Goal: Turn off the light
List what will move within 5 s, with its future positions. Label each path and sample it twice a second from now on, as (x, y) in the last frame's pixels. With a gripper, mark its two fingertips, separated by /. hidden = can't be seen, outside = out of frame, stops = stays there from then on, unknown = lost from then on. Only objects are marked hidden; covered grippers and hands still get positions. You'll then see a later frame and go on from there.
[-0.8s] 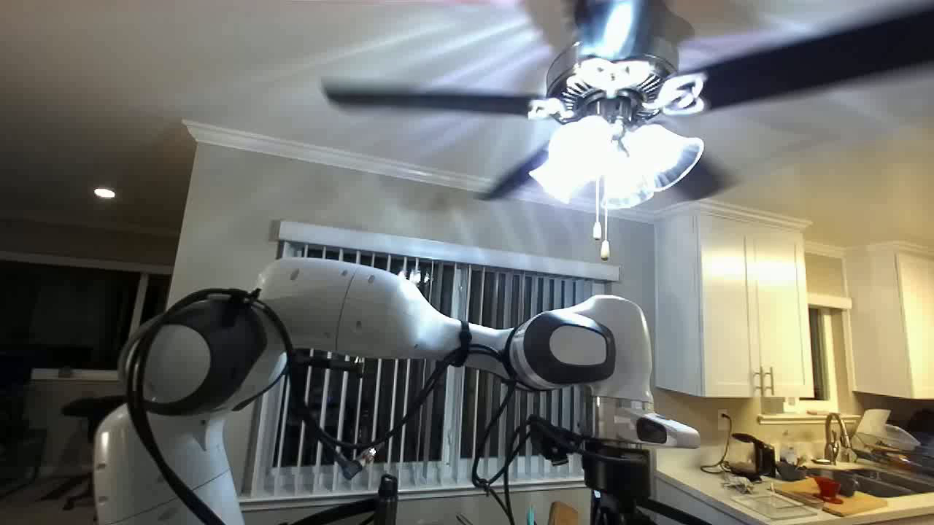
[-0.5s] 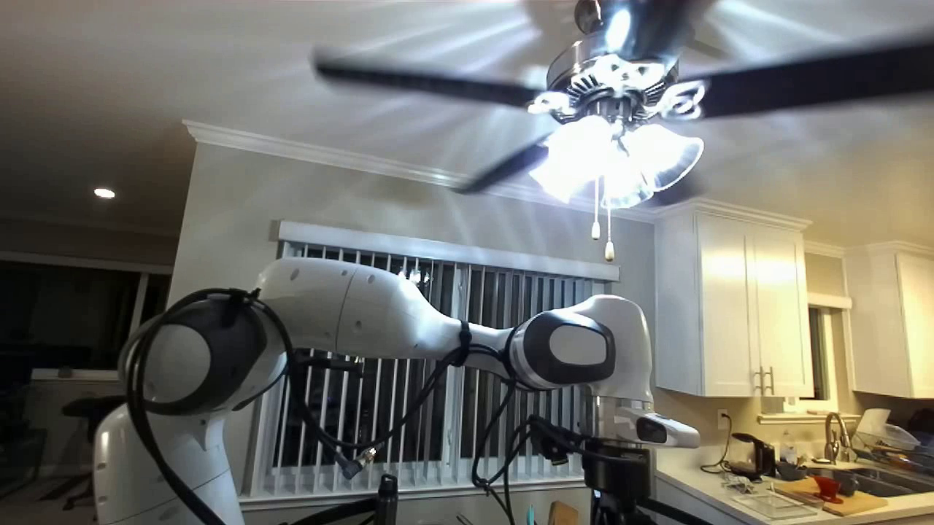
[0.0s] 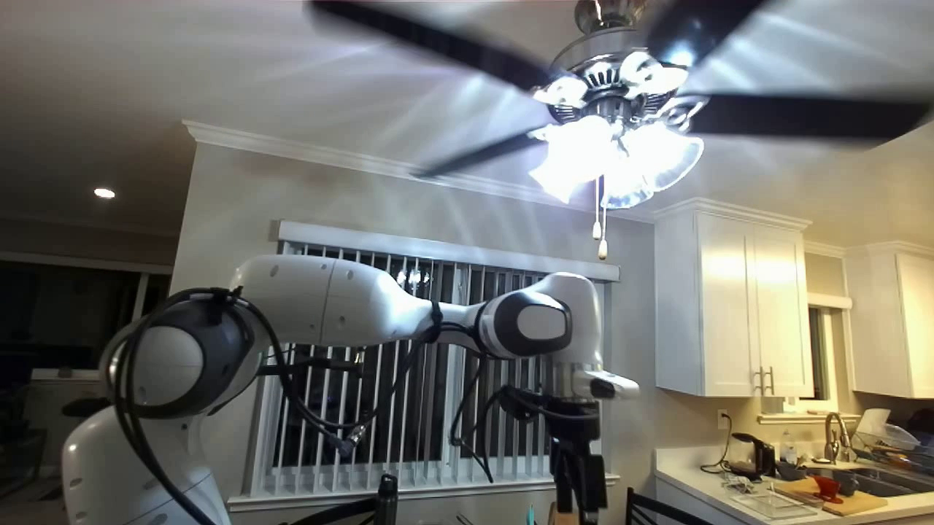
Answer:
gripper: outside/(570, 520) (541, 417)/(519, 407) (569, 364)/(547, 354) (583, 306)/(557, 297) (592, 268)/(563, 265) (607, 265)/(578, 265) (602, 253)/(574, 257) (604, 247)/(587, 250) (604, 252)/(601, 253) (611, 257)/(610, 257) (625, 263)/(617, 265)

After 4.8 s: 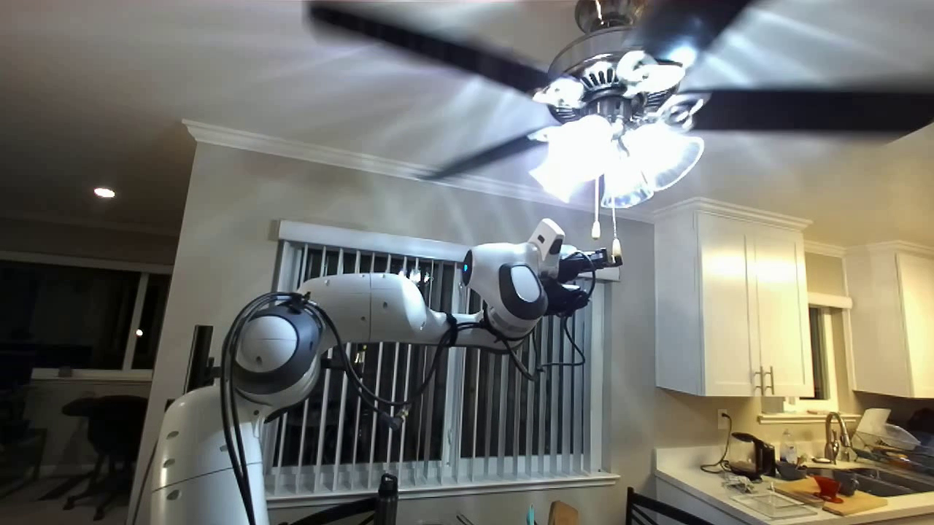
gripper: (620, 261)/(618, 262) (628, 263)/(613, 268) (629, 275)/(604, 283) (618, 257)/(594, 267) (617, 247)/(593, 258) (625, 239)/(602, 251) (643, 237)/(621, 252) (646, 246)/(630, 256) (642, 254)/(637, 257) (646, 258)/(644, 259) (665, 281)/(663, 282)

